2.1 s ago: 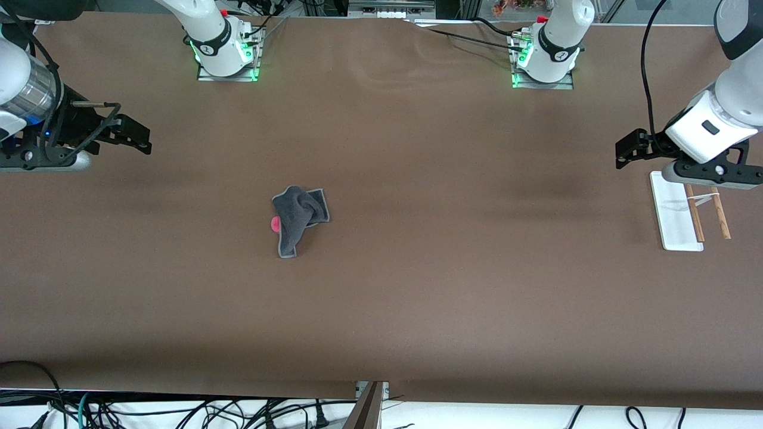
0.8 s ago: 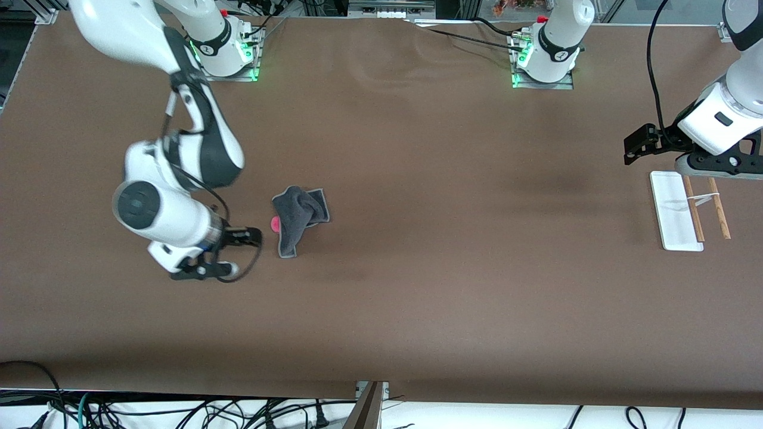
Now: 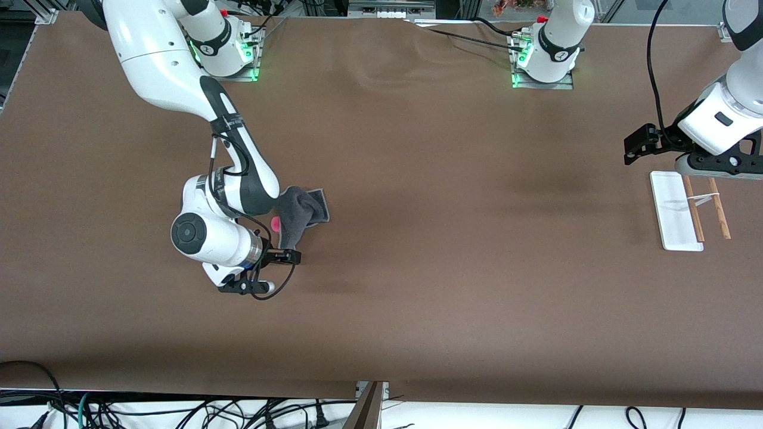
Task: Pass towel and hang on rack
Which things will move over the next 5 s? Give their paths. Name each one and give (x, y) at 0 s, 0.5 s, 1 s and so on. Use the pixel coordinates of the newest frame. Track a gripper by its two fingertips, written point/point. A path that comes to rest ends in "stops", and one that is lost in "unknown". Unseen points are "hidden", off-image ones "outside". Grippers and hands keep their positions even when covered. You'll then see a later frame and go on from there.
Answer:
grey and pink towel: (299, 216) (299, 216) (299, 216) (299, 216) (313, 225) (370, 214) (431, 187) (462, 183) (469, 181) stops
robot's left gripper: (627, 160)/(674, 163) (627, 160)/(674, 163) (627, 160)/(674, 163) (626, 160)/(674, 163) (625, 160)/(672, 163) (619, 151)/(665, 155) (572, 144)/(609, 153) (543, 130)/(567, 158) (518, 145)/(526, 183) (502, 171)/(502, 210) (484, 173)/(482, 210)
robot's right gripper: (267, 260)/(295, 261) (273, 256)/(299, 257) (283, 251)/(297, 252) (290, 253)/(291, 253) (310, 240)/(311, 240) (362, 211)/(363, 211) (423, 182)/(424, 183) (452, 173)/(453, 174) (462, 170)/(463, 171) stops

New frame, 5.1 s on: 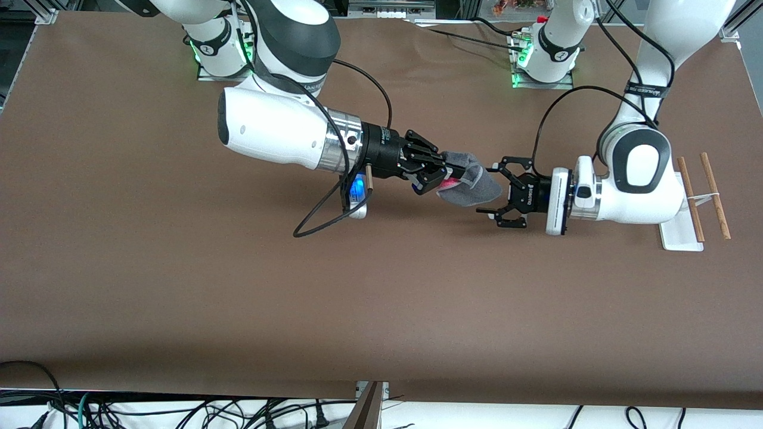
grey and pink towel: (470, 181) (470, 181) (464, 190) (456, 204) (453, 218) (488, 215) (544, 203) (595, 197) (645, 193) (695, 190) (692, 189)
robot's left gripper: (479, 171)/(476, 208) (466, 181)/(465, 197) (463, 188)/(463, 189) (463, 188)/(463, 189) (465, 190)/(465, 190) (494, 192)/(494, 193) (566, 173)/(566, 173) (674, 158)/(674, 158) (752, 152)/(753, 152) outside (756, 185)/(757, 185)
robot's right gripper: (462, 171)/(463, 173) (462, 172)/(463, 173) (462, 172)/(463, 174) (456, 167)/(463, 185) (402, 195)/(409, 234) (328, 210)/(352, 232) (204, 185)/(239, 190) (125, 177)/(167, 180) (104, 181)/(150, 182) stops

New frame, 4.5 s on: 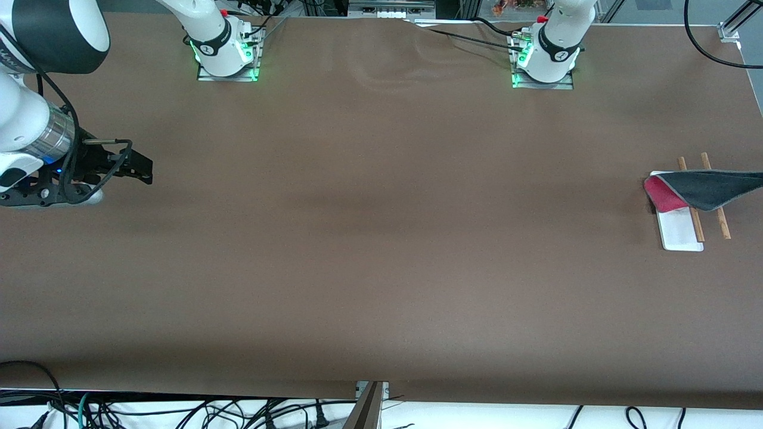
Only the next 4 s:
robot's left gripper: outside (756, 185)/(757, 185) (750, 178)/(760, 191) outside (761, 160)/outside (700, 175)/(743, 191) (646, 171)/(695, 175) (636, 161)/(683, 162) (636, 160)/(682, 161)

